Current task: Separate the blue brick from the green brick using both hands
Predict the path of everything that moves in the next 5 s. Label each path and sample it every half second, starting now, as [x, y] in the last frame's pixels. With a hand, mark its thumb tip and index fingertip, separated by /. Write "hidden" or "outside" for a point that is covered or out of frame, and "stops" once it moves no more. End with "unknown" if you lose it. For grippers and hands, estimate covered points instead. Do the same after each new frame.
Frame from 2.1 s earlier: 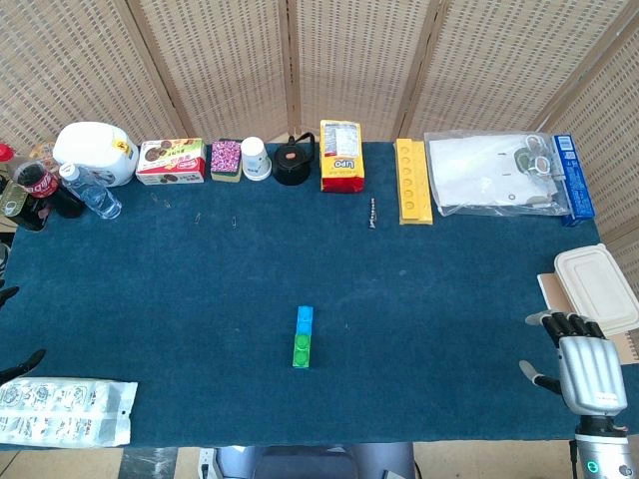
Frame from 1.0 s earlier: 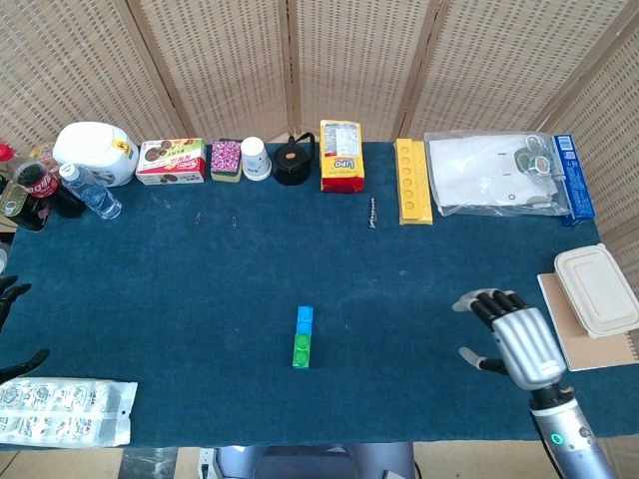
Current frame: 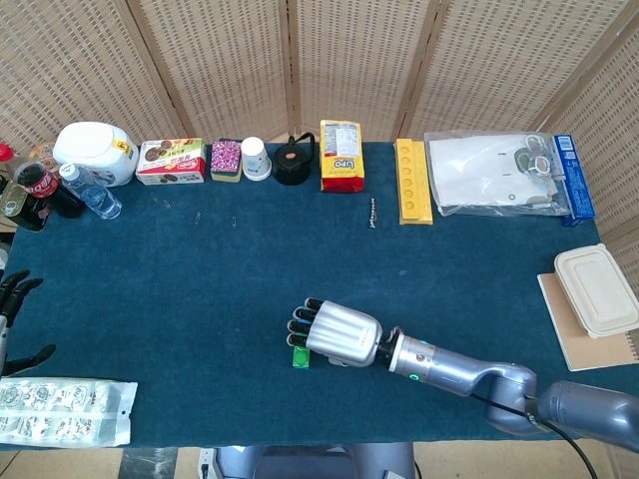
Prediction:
blue brick: [304, 336] [304, 336] [304, 336] [304, 336] [304, 336] [308, 338] [311, 343] [315, 340] [339, 318] [359, 299] [357, 297]
green brick: [302, 350] [302, 350] [302, 350] [302, 350] [302, 351] [305, 355] [310, 356] [327, 341] [357, 311] [375, 289] [375, 288]
left robot hand: [55, 346]/[42, 280] [50, 349]/[37, 284] [45, 352]/[30, 287] [38, 354]/[23, 289] [33, 357]/[16, 292] [29, 360]/[12, 295] [43, 360]/[31, 294] [101, 354]/[104, 287] [184, 346]/[196, 282] [252, 342]/[262, 282] [293, 343]/[305, 285]
right robot hand: [330, 359]/[290, 341] [316, 354]/[282, 348] [311, 354]/[278, 351] [309, 354]/[275, 352] [308, 354]/[278, 353] [312, 357]/[287, 353] [314, 363]/[297, 349] [322, 357]/[317, 333] [344, 327]/[351, 298] [361, 304]/[369, 272] [360, 301]/[369, 270]

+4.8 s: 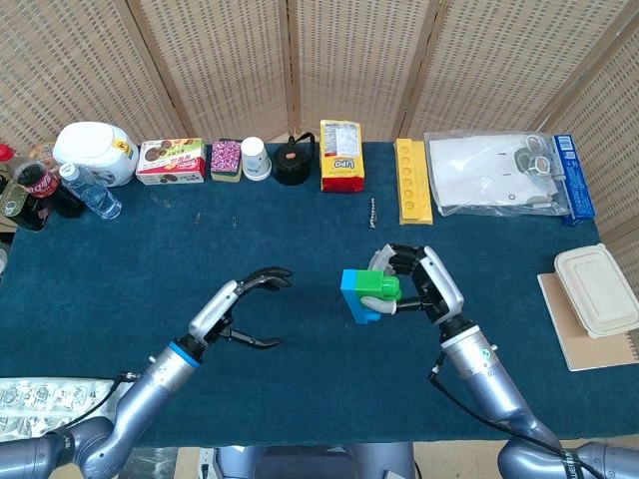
blue brick: [359, 296] [352, 298] [340, 303] [327, 304] [318, 299] [316, 296] [318, 293] [315, 281] [298, 280] [272, 287] [247, 295]
green brick: [377, 286] [370, 289] [358, 295] [347, 298] [342, 297] [345, 297] [346, 297] [351, 296] [364, 291] [377, 292] [387, 306]
left robot hand: [281, 341]/[291, 284] [310, 346]/[327, 286] [319, 343]/[336, 283] [329, 334]/[340, 281] [337, 323]/[338, 283] [334, 316]/[334, 282] [329, 310]/[330, 281] [323, 301]/[318, 271] [304, 298]/[299, 268] [270, 301]/[272, 273] [234, 303]/[240, 278]
right robot hand: [362, 299]/[371, 268] [355, 303]/[364, 271] [343, 309]/[352, 278] [332, 313]/[341, 282] [327, 312]/[335, 282] [330, 312]/[336, 282] [332, 312]/[336, 282] [337, 307]/[344, 275] [350, 301]/[358, 269] [364, 303]/[372, 274] [376, 320]/[383, 295]

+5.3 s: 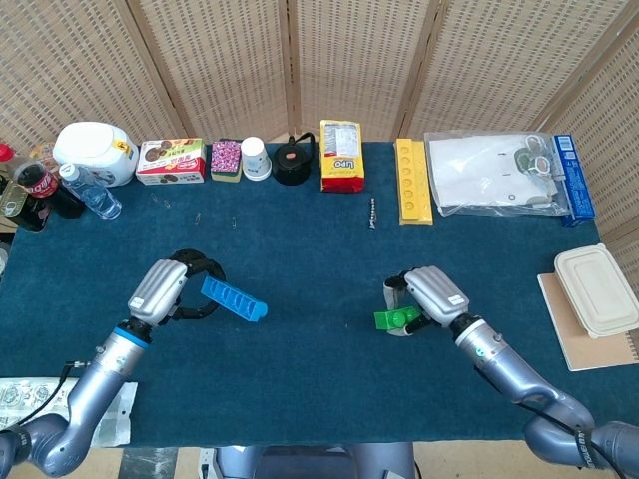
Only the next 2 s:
blue brick: [234, 299] [217, 307] [221, 307] [215, 313] [203, 320]
green brick: [396, 318] [410, 321] [403, 325] stops
left robot hand: [216, 303]/[223, 279] [198, 308]/[204, 285] [202, 308]/[208, 285] [219, 310]/[233, 261] [198, 306]/[207, 237]
right robot hand: [388, 331]/[390, 308] [409, 334]/[404, 309] [412, 335]/[394, 300] [414, 329]/[389, 279] [420, 316]/[402, 263]

